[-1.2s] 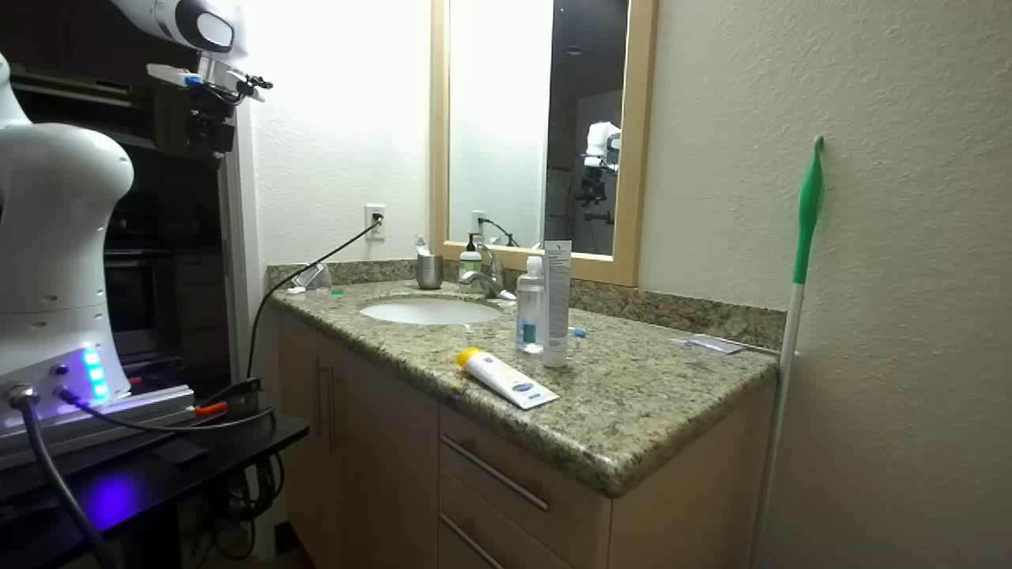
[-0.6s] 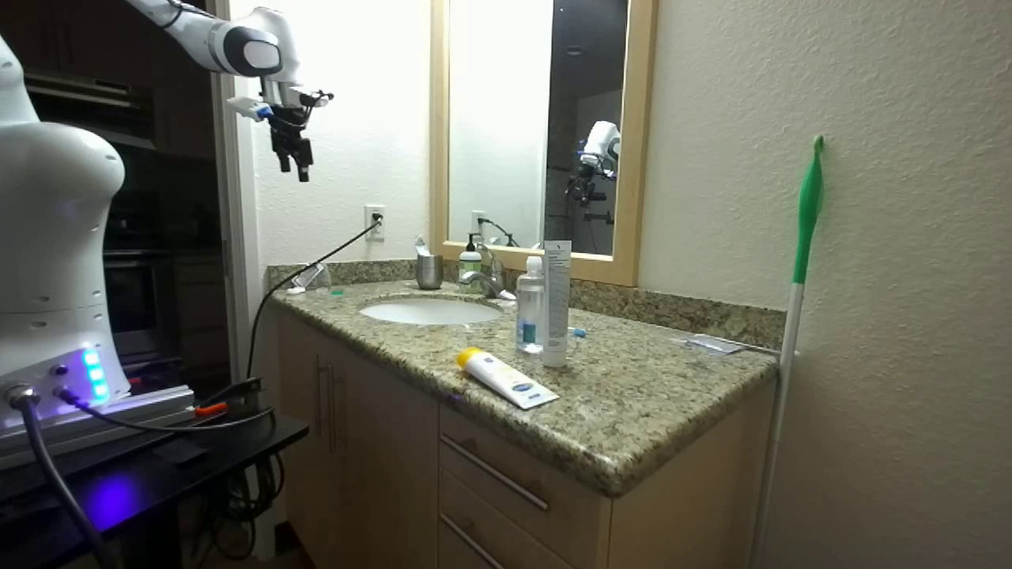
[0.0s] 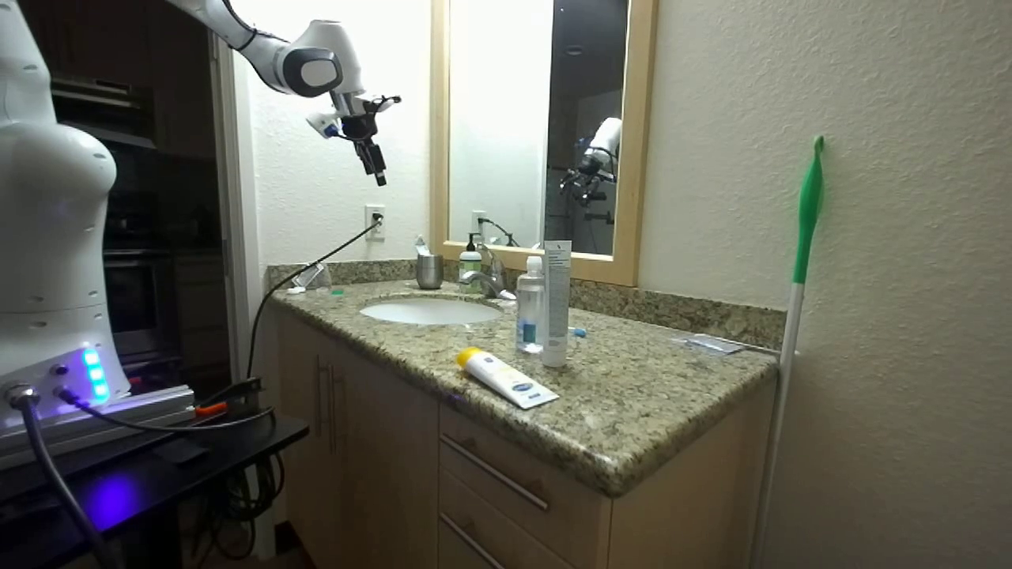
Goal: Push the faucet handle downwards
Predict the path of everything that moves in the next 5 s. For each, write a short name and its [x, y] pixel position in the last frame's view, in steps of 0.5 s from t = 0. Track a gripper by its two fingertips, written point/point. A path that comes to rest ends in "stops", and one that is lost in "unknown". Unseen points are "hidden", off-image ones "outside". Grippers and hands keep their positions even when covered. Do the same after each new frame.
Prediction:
gripper: [383, 185]/[371, 175] [465, 203]/[454, 195] [485, 225]/[475, 222] [481, 234]/[471, 233] [489, 235]/[477, 230] [491, 241]/[479, 236] [494, 249]/[481, 242] [499, 250]/[487, 244] [498, 254]/[487, 246] [492, 260]/[484, 252] [476, 271]/[475, 266]

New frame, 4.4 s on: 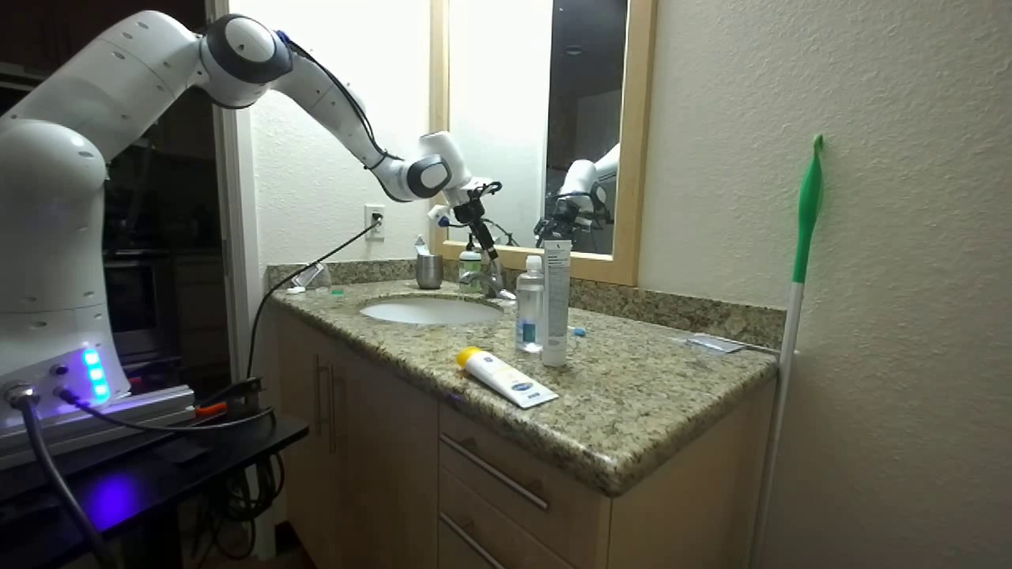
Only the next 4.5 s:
gripper: [495, 258]/[486, 250] [480, 269]/[478, 264] [476, 270]/[475, 265] [484, 266]/[482, 263] [504, 250]/[499, 243] [486, 256]/[481, 250] [481, 256]/[476, 251] [483, 258]/[478, 253] [484, 262]/[481, 259] [482, 273]/[481, 271]

